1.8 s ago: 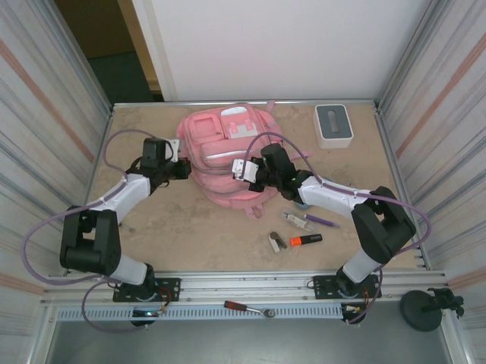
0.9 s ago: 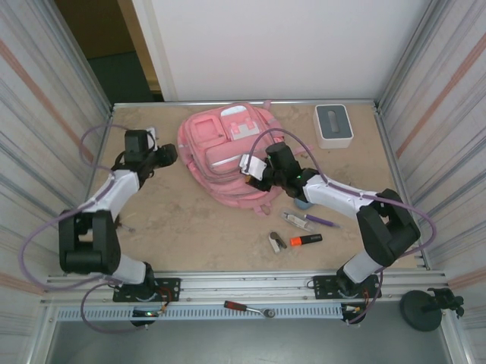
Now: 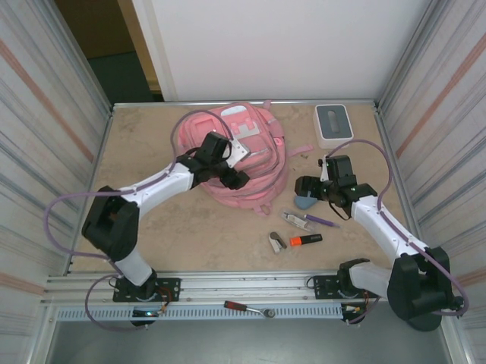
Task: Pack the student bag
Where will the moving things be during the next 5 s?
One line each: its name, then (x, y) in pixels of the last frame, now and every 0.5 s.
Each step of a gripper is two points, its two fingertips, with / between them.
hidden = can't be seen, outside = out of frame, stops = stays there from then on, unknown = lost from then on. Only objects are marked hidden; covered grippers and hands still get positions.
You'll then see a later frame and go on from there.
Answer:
blue glasses case: (311, 195) (311, 195) (311, 195) (296, 183) (282, 170) (257, 156) (235, 141) (232, 141) hidden hidden hidden
robot's left gripper: (231, 162)/(245, 177) (242, 166)/(246, 173) (244, 162)/(245, 162) (242, 155)/(243, 156) (232, 141)/(233, 141) (225, 119)/(226, 119) (229, 111)/(230, 111) (230, 111)/(230, 111) (230, 113)/(230, 113) (229, 119)/(229, 119) (229, 122)/(230, 122)
robot's right gripper: (300, 185)/(322, 188) (309, 188)/(332, 193) (307, 188)/(330, 199) (295, 184)/(315, 190) (303, 177)/(317, 181) (243, 153)/(256, 156) (227, 134)/(241, 143) (232, 143)/(238, 147) (228, 144)/(239, 150) (267, 172)/(286, 172) (278, 213)/(300, 207)

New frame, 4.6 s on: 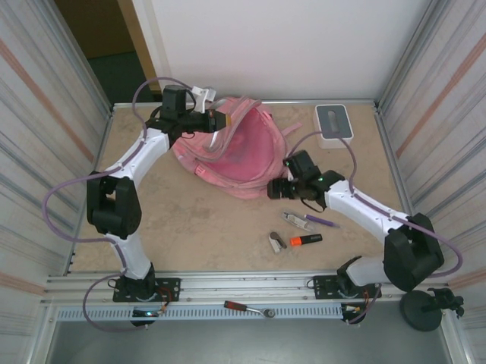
clear glue bottle with white label: (297, 221) (297, 221) (297, 221) (296, 221) (292, 221) (290, 222) (290, 223) (291, 221) (280, 204) (262, 177) (244, 150)
robot's right gripper: (272, 189)/(293, 188) (279, 214)/(300, 207) (278, 217)/(295, 211) (276, 214)/(289, 208) (265, 204)/(276, 198) (277, 221)/(296, 213) (281, 226)/(297, 219) (280, 220)/(291, 214) (289, 199)/(300, 197) (247, 147)/(255, 150) (238, 131)/(249, 141)

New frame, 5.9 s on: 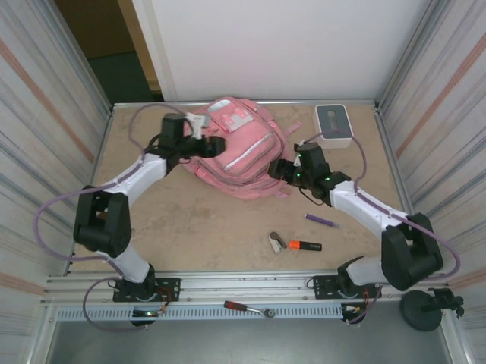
pink backpack: (235, 148) (240, 149) (244, 150) (241, 155) stops
robot's left gripper: (216, 142)/(227, 144) (202, 142)/(212, 139) (224, 164)/(234, 165) (228, 166)/(237, 178) (215, 177)/(218, 192) (215, 180)/(216, 184) (217, 178)/(217, 179) stops
robot's right gripper: (272, 168)/(288, 173) (267, 172)/(277, 176) (291, 153)/(299, 156) (290, 153)/(302, 157) (283, 167)/(298, 170) (271, 176)/(285, 176) (254, 186)/(266, 182) (240, 193)/(254, 186) (237, 183)/(253, 175) (243, 179)/(252, 175) (246, 178)/(248, 177)

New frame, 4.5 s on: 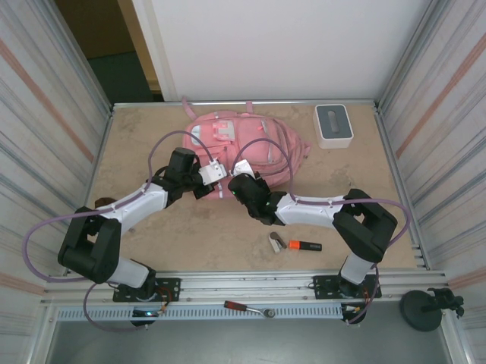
robot's right gripper: (243, 179)/(252, 175) (246, 178)/(248, 177) (251, 179)/(252, 179) (265, 179)/(265, 179) (263, 180)/(264, 180) (261, 180)/(263, 179) (262, 181)/(265, 180) (260, 182)/(265, 181) (260, 182)/(265, 181) (268, 182)/(268, 182) (274, 181)/(274, 181)

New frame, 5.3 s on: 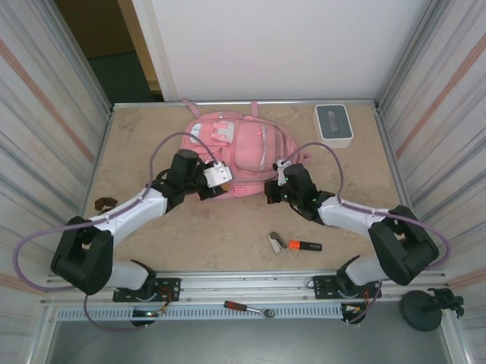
pink backpack: (240, 155) (235, 155) (229, 156) (225, 157) (223, 157) (222, 158) (215, 157) (210, 155) stops
robot's left gripper: (222, 171)/(227, 185) (244, 178)/(245, 187) (235, 179)/(235, 180) (224, 177)/(226, 184) (248, 176)/(249, 188) (248, 181)/(248, 182) (225, 180)/(225, 181) (219, 177)/(221, 181) stops
robot's right gripper: (265, 185)/(265, 185) (261, 187)/(261, 187) (270, 182)/(270, 182) (266, 182)/(266, 182) (264, 182)/(264, 182) (268, 184)/(268, 184) (267, 176)/(267, 176) (264, 180)/(265, 180) (255, 175)/(262, 170) (252, 177)/(257, 171) (248, 178)/(251, 174)

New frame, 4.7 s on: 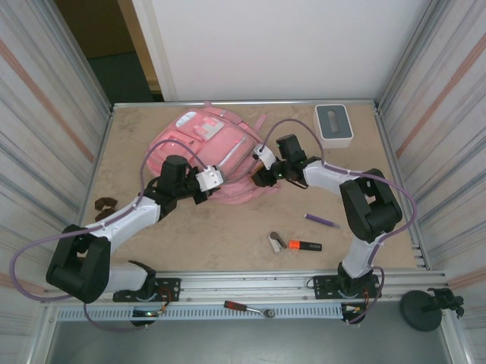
pink backpack: (210, 155) (210, 155) (210, 155) (211, 157) (211, 157) (210, 159) (212, 160) (214, 163) (215, 166) (216, 167) (217, 169)
robot's left gripper: (220, 179)/(221, 183) (219, 178)/(221, 182) (221, 178)/(224, 186) (243, 176)/(246, 192) (241, 180)/(241, 182) (221, 179)/(222, 180) (217, 171)/(224, 187) (233, 174)/(235, 182) (219, 178)/(220, 179) (225, 173)/(231, 189) (238, 179)/(239, 181)
robot's right gripper: (251, 177)/(255, 172) (248, 179)/(250, 176) (255, 177)/(255, 177) (254, 179)/(254, 179) (252, 181)/(252, 181) (257, 169)/(257, 169) (251, 172)/(252, 172) (249, 177)/(250, 177) (256, 172)/(257, 172) (253, 174)/(253, 174) (253, 178)/(253, 178)

